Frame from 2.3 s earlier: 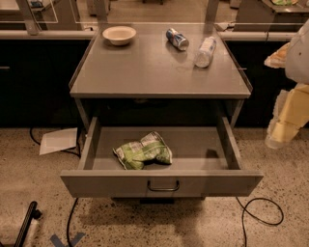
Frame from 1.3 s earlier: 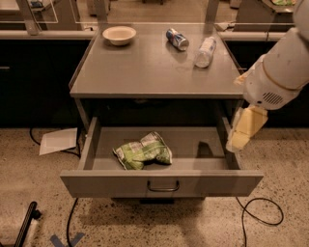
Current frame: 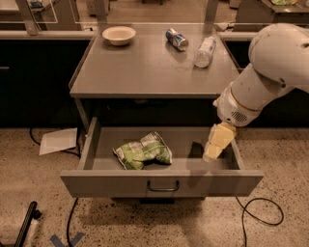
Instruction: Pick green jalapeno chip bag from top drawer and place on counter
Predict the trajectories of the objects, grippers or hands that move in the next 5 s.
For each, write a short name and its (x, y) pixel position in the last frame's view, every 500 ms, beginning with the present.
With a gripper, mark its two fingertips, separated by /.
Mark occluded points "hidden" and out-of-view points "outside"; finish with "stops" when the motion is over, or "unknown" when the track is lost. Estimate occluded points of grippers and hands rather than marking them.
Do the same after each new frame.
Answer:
robot gripper: (206, 159)/(214, 103) (190, 157)/(201, 107) (175, 150)/(186, 105) (163, 143)/(173, 102) (155, 143)/(167, 103) (148, 145)/(162, 106) (143, 149)/(158, 112) (140, 151)/(155, 116) (137, 152)/(153, 120) (136, 156)/(150, 125) (136, 161)/(146, 134)

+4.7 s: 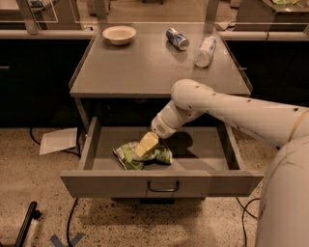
green jalapeno chip bag: (144, 151) (144, 152) (144, 152) (143, 152) (142, 152) (148, 147) (158, 138) (162, 128) (163, 124) (154, 109) (146, 93)
robot gripper: (136, 157)/(150, 127) (136, 163)/(144, 137) (138, 163)/(143, 143) (141, 160)/(145, 147) (144, 156)/(146, 151) (150, 150)/(152, 145) (161, 140)/(163, 135) (167, 130)/(169, 125) (168, 126)/(170, 121) (160, 110)/(162, 104) (152, 94)/(154, 88)

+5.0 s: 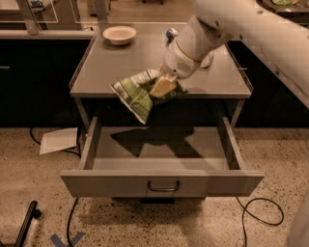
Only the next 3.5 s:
green jalapeno chip bag: (146, 93) (142, 69) (143, 55) (145, 51) (148, 60) (148, 61) (148, 61) (146, 63)
robot gripper: (152, 94)/(154, 88) (146, 71)/(148, 65) (144, 57)/(146, 52) (145, 54)/(147, 49) (148, 64)/(149, 59) (148, 65)/(149, 60) (148, 66)/(149, 60) (144, 70)/(147, 52)

